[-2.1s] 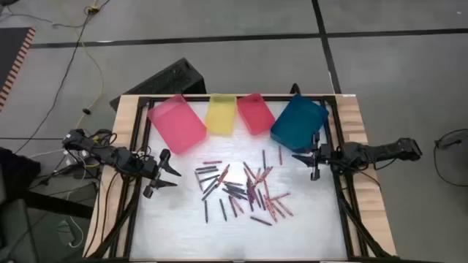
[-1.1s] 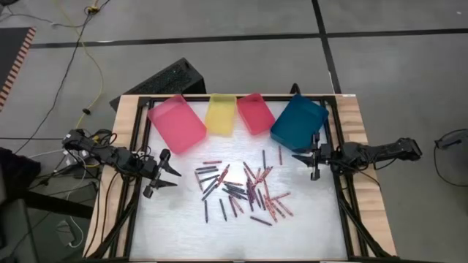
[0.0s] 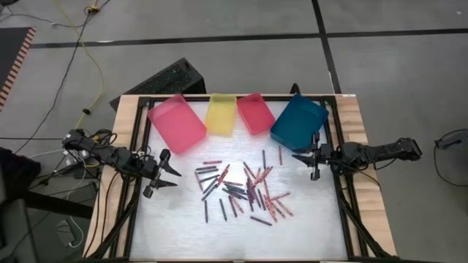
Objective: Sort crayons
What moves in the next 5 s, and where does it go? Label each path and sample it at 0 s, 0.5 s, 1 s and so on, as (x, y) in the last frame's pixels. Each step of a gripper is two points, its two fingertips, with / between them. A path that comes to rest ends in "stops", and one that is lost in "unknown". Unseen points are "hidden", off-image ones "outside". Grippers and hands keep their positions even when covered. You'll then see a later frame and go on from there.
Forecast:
robot's left gripper: (181, 177)/(177, 185) (182, 169)/(180, 176) (182, 156)/(181, 158) (180, 149)/(181, 151) (180, 148)/(180, 150) (179, 148)/(178, 149) (162, 130)/(159, 133) (167, 132)/(166, 137) stops
robot's right gripper: (289, 156)/(289, 152) (289, 153)/(290, 148) (289, 150)/(290, 146) (289, 152)/(290, 147) (293, 148)/(292, 145) (299, 134)/(298, 132) (294, 127)/(295, 124) (272, 168)/(273, 163) (283, 198)/(284, 192) (284, 206)/(283, 193) (280, 205)/(278, 193)

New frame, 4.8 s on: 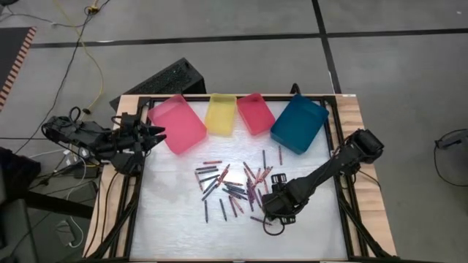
robot's right gripper: (278, 206)/(275, 193) (286, 205)/(284, 193) (286, 203)/(284, 191) (283, 197)/(282, 193) (281, 195)/(281, 194) (273, 178)/(273, 178) (289, 136)/(289, 136) (299, 127)/(299, 127) (294, 127)/(294, 127) (291, 129)/(296, 127) (280, 142)/(285, 140)

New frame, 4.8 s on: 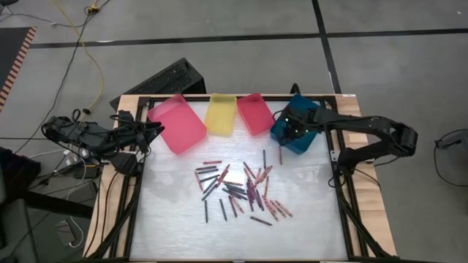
brown crayon: (280, 155) hidden hidden hidden hidden hidden hidden hidden hidden (219, 109) hidden
robot's right gripper: (283, 136)/(288, 134) (278, 156)/(282, 155) (279, 162)/(283, 161) (278, 159)/(283, 158) (277, 162)/(279, 161) (274, 162)/(274, 161) (248, 147)/(249, 147) (235, 120)/(235, 120) (225, 113)/(225, 113) (218, 114)/(219, 114) (220, 119)/(221, 118)

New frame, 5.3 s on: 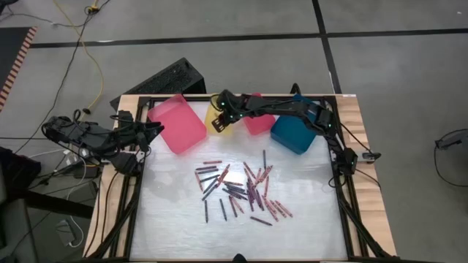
robot's right gripper: (218, 122)/(221, 120) (247, 135)/(250, 132) (270, 163)/(273, 160) (266, 164)/(270, 162) (263, 160)/(267, 158) (263, 156)/(267, 155) (263, 156)/(267, 154) (263, 156)/(267, 155) (263, 155)/(266, 154) (263, 160)/(266, 159) (264, 161)/(265, 161)

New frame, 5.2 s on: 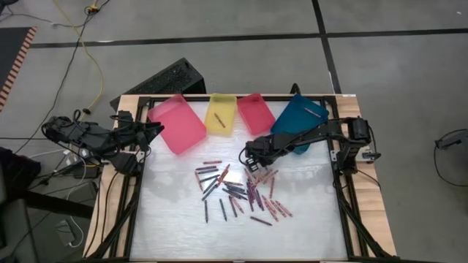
dark gray crayon: (265, 160) (249, 137) (257, 114) (257, 116) (257, 119) hidden hidden hidden (265, 116) stops
robot's left gripper: (162, 123)/(165, 126) (162, 123)/(165, 126) (162, 123)/(165, 126) (162, 123)/(165, 126) (164, 127)/(166, 130) (174, 136)/(178, 141) (168, 132)/(170, 135) (162, 128)/(164, 131) stops
robot's right gripper: (261, 161)/(261, 161) (245, 136)/(246, 135) (255, 112)/(255, 112) (254, 116)/(256, 115) (248, 118)/(251, 116) (224, 128)/(226, 125) (205, 137)/(206, 133) (199, 155)/(200, 151) (199, 160)/(199, 157) (197, 166)/(197, 163) (197, 166)/(197, 163)

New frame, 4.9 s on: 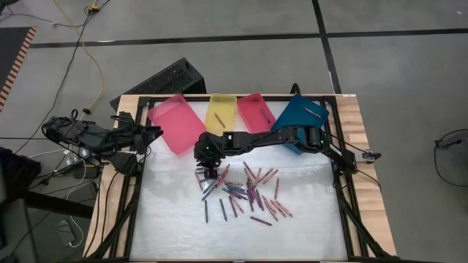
purple crayon: (205, 168) (205, 168) (205, 168) (205, 168) (206, 166) (203, 163) (189, 147) (186, 127) (185, 119) (190, 129) (192, 132)
robot's right gripper: (197, 166)/(197, 163) (200, 168)/(199, 164) (207, 170)/(207, 166) (211, 169)/(210, 166) (213, 166)/(213, 166) (209, 164)/(209, 164) (193, 146)/(193, 146) (188, 125)/(188, 125) (191, 124)/(191, 124) (193, 128)/(194, 126) (195, 126)/(196, 124)

